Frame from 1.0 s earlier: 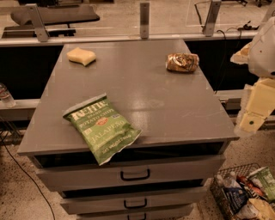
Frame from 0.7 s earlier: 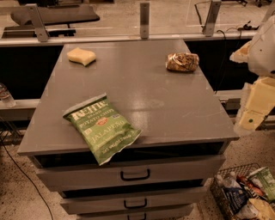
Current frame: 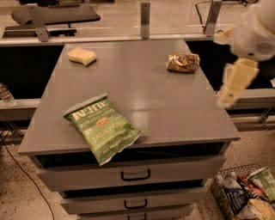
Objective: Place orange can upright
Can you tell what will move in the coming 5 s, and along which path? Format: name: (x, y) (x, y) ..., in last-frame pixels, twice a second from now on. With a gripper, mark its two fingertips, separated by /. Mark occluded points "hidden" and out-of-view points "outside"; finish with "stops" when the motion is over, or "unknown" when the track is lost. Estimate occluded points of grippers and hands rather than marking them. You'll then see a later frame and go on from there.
orange can: (182, 63) (182, 63) (182, 63) (182, 63) (182, 63) (182, 63) (182, 63) (184, 64) (184, 63) (184, 51) (184, 40)
robot gripper: (223, 104)/(215, 40) (187, 82)/(182, 28) (169, 74)/(169, 27) (162, 71)/(165, 29) (165, 73)/(167, 34) (169, 76)/(169, 40) (173, 81)/(171, 48) (173, 79)/(172, 52) (172, 71)/(173, 54) (171, 58)/(171, 39) (170, 46)/(168, 25)

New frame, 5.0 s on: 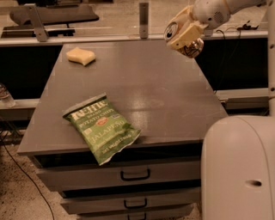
orange can: (184, 40) (175, 41) (170, 42) (177, 43) (174, 41) (176, 39) (169, 52) (166, 64) (162, 74) (160, 80) (162, 80)
robot gripper: (170, 46)/(168, 25) (163, 43)/(163, 23) (160, 39)/(161, 21) (168, 38)/(169, 22) (166, 34)/(168, 20) (168, 32)/(171, 17) (160, 47)/(165, 31) (157, 60)/(161, 44) (153, 70)/(158, 54) (155, 80)/(157, 58) (163, 92)/(163, 55)

